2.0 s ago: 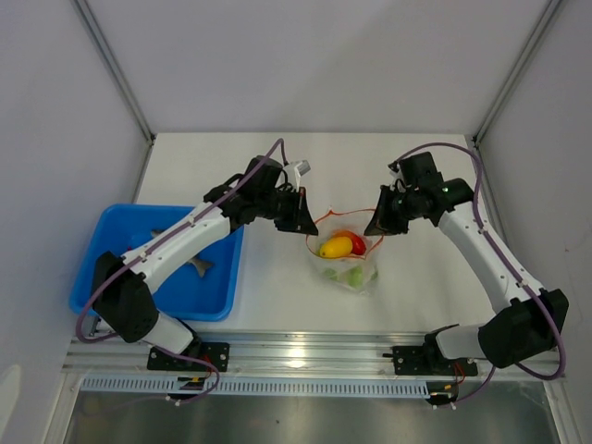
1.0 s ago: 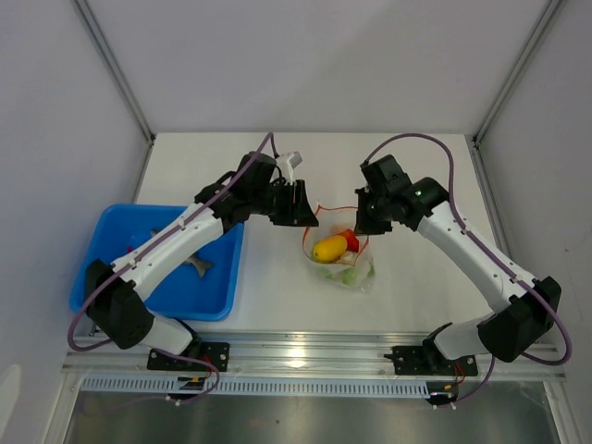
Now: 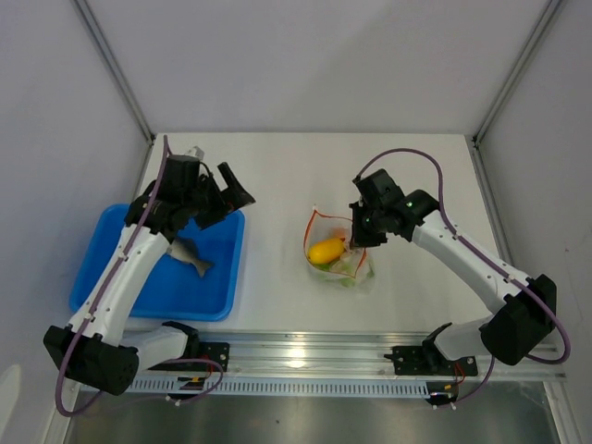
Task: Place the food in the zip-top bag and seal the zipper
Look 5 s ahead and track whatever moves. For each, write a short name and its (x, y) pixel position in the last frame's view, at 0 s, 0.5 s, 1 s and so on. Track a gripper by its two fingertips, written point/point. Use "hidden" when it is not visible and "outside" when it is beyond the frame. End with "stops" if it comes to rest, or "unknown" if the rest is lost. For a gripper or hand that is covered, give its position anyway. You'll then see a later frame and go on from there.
clear zip-top bag with orange zipper: (339, 249) (344, 253) (347, 255) (348, 256) (349, 256) (349, 256) (350, 255) (350, 255) (350, 255) stops
grey toy fish: (181, 251) (181, 251) (181, 251) (181, 251) (181, 251) (182, 251) (183, 251) (182, 253) (179, 257) (183, 252) (213, 232)
robot's left gripper: (225, 216)/(252, 200) (199, 236)/(222, 210) (170, 235)/(187, 205) (169, 256)/(187, 230) (167, 269)/(186, 247) (176, 267)/(195, 245) (183, 256)/(190, 249) (184, 260)/(190, 253) (180, 264)/(185, 259) (185, 261)/(188, 257) (197, 246)/(200, 243)
robot's right gripper: (351, 246)/(351, 246) (358, 253)/(358, 253) (365, 252)/(365, 252) (368, 252)/(368, 252) (369, 253)/(369, 253) (370, 254)/(370, 254) (373, 251)/(373, 251) (373, 251)/(373, 251) (372, 251)/(372, 251) (369, 250)/(369, 250) (368, 247)/(368, 247)

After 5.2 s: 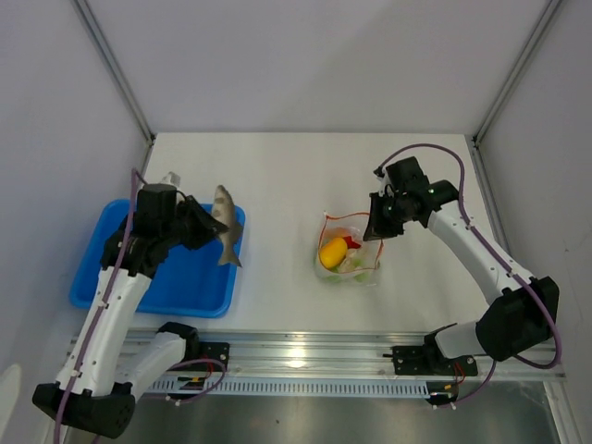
grey toy fish: (226, 224) (287, 218) (311, 238) (312, 250) (323, 249) (340, 239) (338, 248) (336, 258) (350, 250) (353, 241) (356, 237)
red tomato: (350, 243) (351, 241) (352, 240) (352, 240) (352, 242) (354, 243) (354, 244) (355, 245) (362, 247) (372, 253) (380, 259)
white cauliflower with green leaves: (351, 265) (355, 264) (356, 264) (356, 264) (354, 265) (354, 266) (356, 266) (359, 267) (362, 274) (363, 279) (361, 279)
robot's left gripper: (222, 230)/(226, 228) (293, 218)/(296, 218) (305, 240)/(308, 241) (303, 250)/(307, 250) (319, 250)/(323, 248) (337, 237)/(341, 234) (337, 252)/(341, 249) (325, 267)/(329, 265) (349, 250)/(353, 247) (349, 241)/(352, 239) (344, 244)/(370, 229)
robot's right gripper: (364, 238)/(364, 238) (362, 234)/(362, 234) (365, 232)/(365, 232) (364, 234)/(364, 234) (363, 237)/(363, 237) (363, 241)/(363, 241) (366, 242)/(366, 242) (368, 245)/(368, 245) (366, 249)/(366, 249) (364, 250)/(364, 250) (364, 242)/(364, 242)

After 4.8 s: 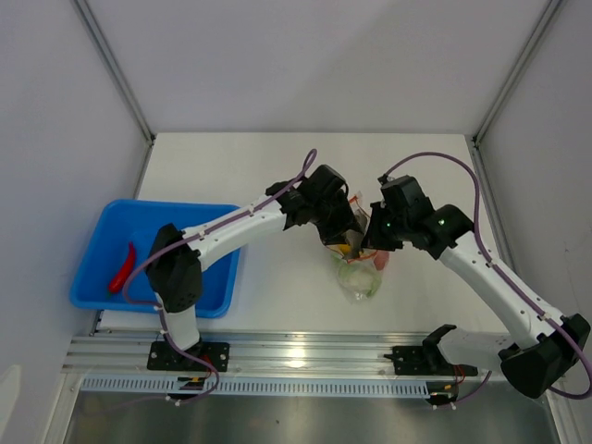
clear zip-top bag with orange zipper: (358, 251) (359, 255) (360, 255) (361, 255) (363, 254) (367, 242) (371, 248) (372, 240) (367, 237) (368, 247) (376, 255)
grey toy fish: (355, 236) (357, 240) (357, 241) (357, 241) (357, 240) (369, 229) (377, 236) (377, 232) (374, 228) (374, 243) (382, 251)
yellow mango: (343, 247) (344, 248) (345, 250) (346, 253) (347, 253) (358, 240) (363, 247) (363, 241) (354, 236) (353, 247) (361, 256)
red tomato: (379, 259) (383, 258) (383, 258) (382, 257) (382, 255) (377, 247) (379, 248) (380, 242) (379, 235) (386, 249) (395, 258)
white cauliflower with green leaves: (359, 278) (367, 280) (370, 281) (373, 282) (374, 280) (366, 269) (372, 274) (371, 269) (364, 262) (369, 269) (385, 280)
robot's left gripper: (347, 241)/(363, 232) (334, 230)/(366, 222) (302, 234)/(323, 230) (311, 249)/(328, 246) (333, 250)/(333, 250) (354, 216)/(354, 216) (348, 232)/(348, 232) (350, 225)/(350, 225) (349, 219)/(349, 219) (345, 229)/(345, 229) (344, 229)/(344, 229)
robot's right gripper: (363, 244)/(363, 244) (367, 243)/(367, 243) (371, 247)/(371, 247) (371, 248)/(371, 248) (370, 244)/(370, 244) (391, 223)/(391, 223) (389, 236)/(389, 236) (386, 230)/(386, 230) (388, 239)/(388, 239) (390, 246)/(390, 246) (390, 249)/(390, 249)

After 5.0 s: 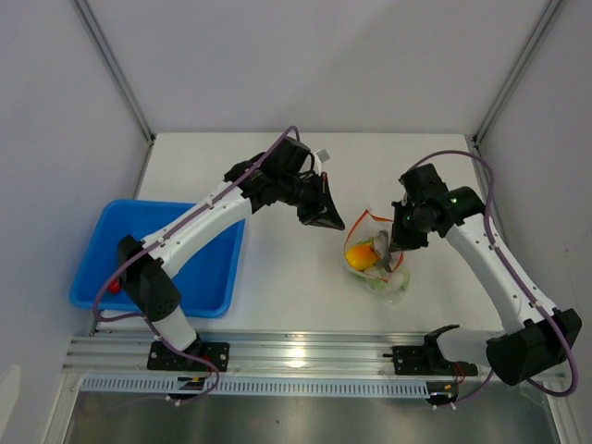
grey toy fish: (382, 251) (379, 252) (375, 253) (375, 256) (375, 258) stops
red chili pepper: (123, 269) (123, 269) hidden hidden (123, 269) (123, 269) hidden hidden hidden (163, 263) (221, 259)
robot's left gripper: (344, 227)/(344, 227) (323, 225)/(345, 219) (243, 207)/(270, 190) (162, 247)/(186, 221) (131, 266)/(142, 237) (116, 271)/(137, 249) (114, 271)/(141, 255) (129, 263)/(136, 259) (131, 265)/(134, 263) (152, 249)/(156, 247) (214, 238)/(218, 236)
robot's right gripper: (391, 248)/(391, 248) (389, 247)/(389, 247) (382, 250)/(382, 250) (376, 252)/(376, 252) (374, 253)/(374, 253) (368, 253)/(368, 253) (366, 255)/(366, 255) (371, 253)/(371, 253) (374, 250)/(374, 250) stops

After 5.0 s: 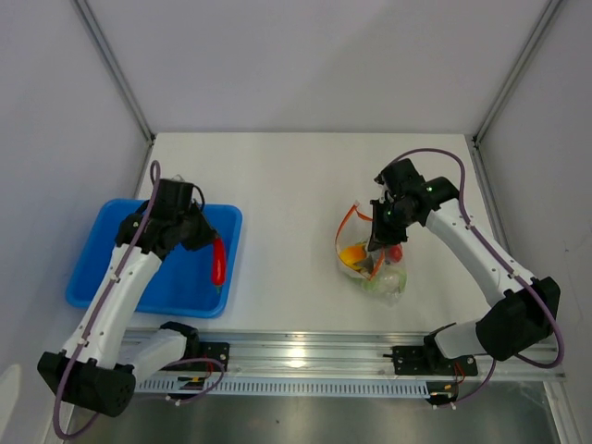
clear zip-top bag with orange zipper: (370, 255) (365, 254) (356, 252) (350, 253) (350, 256) (353, 257) (356, 255) (354, 254) (359, 259) stops
grey toy fish: (371, 256) (362, 255) (349, 248) (343, 248) (343, 251) (344, 256) (343, 255) (340, 253) (344, 264) (348, 256) (349, 252)
red chili pepper: (218, 260) (284, 220) (341, 206) (349, 204) (358, 212) (353, 227) (351, 231) (354, 228) (353, 247) (348, 242) (346, 242)
yellow mango: (353, 254) (349, 252) (339, 245) (333, 245) (332, 249) (333, 252) (332, 257) (333, 255) (336, 262) stops
red tomato: (392, 253) (390, 254) (383, 256) (375, 259) (375, 260) (375, 256) (374, 252) stops
white cauliflower with green leaves: (385, 279) (379, 280) (362, 280) (353, 280) (355, 283) (362, 281) (369, 277) (365, 276) (374, 273) stops
robot's left gripper: (215, 238)/(218, 236) (289, 192)/(292, 190) (344, 187)/(346, 185) (351, 188)/(354, 186) (362, 197)/(365, 195) (357, 210)/(360, 209) (352, 217)/(355, 216) (357, 212)/(360, 210) (359, 233)/(362, 231) (353, 221)/(356, 220) (349, 224)/(352, 223)
robot's right gripper: (370, 248)/(370, 248) (370, 247)/(370, 247) (357, 242)/(357, 242) (355, 242)/(355, 242) (359, 243)/(359, 243) (363, 238)/(363, 238) (365, 236)/(365, 236) (364, 233)/(364, 233) (363, 235)/(363, 235) (367, 234)/(367, 234) (367, 233)/(367, 233)

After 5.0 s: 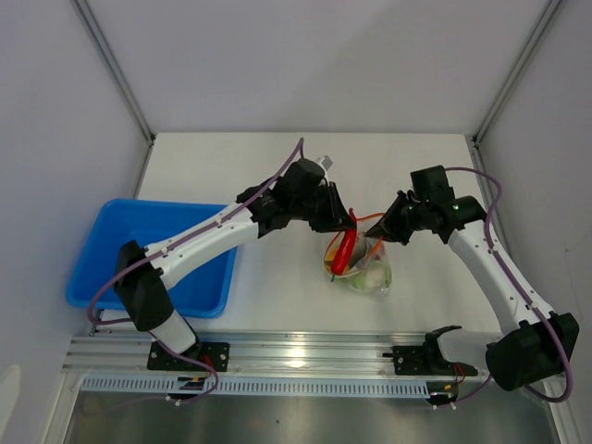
grey toy fish: (350, 253) (344, 252) (341, 251) (343, 249) (344, 248) (345, 247) (343, 249) (341, 243) (342, 237) (347, 239) (346, 242)
red chili pepper: (345, 243) (355, 228) (354, 231) (339, 225) (323, 219) (330, 242) (341, 237) (351, 229) (355, 227) (354, 228) (352, 231)
yellow mango: (337, 261) (335, 259) (334, 256) (334, 255) (335, 255) (335, 256) (333, 257) (334, 249) (335, 244) stops
white cauliflower with green leaves: (371, 276) (368, 274) (366, 273) (367, 272) (367, 272) (367, 272) (366, 272) (358, 274) (353, 274) (352, 274) (358, 275)
robot's left gripper: (350, 227)/(354, 226) (351, 198)/(354, 196) (362, 214)/(365, 212) (359, 213)/(362, 212) (337, 184)/(340, 183) (344, 244)/(348, 243) (352, 224)/(355, 222) (355, 215)/(358, 213) (361, 213)/(364, 212) (344, 227)/(371, 217) (336, 197)/(369, 191)

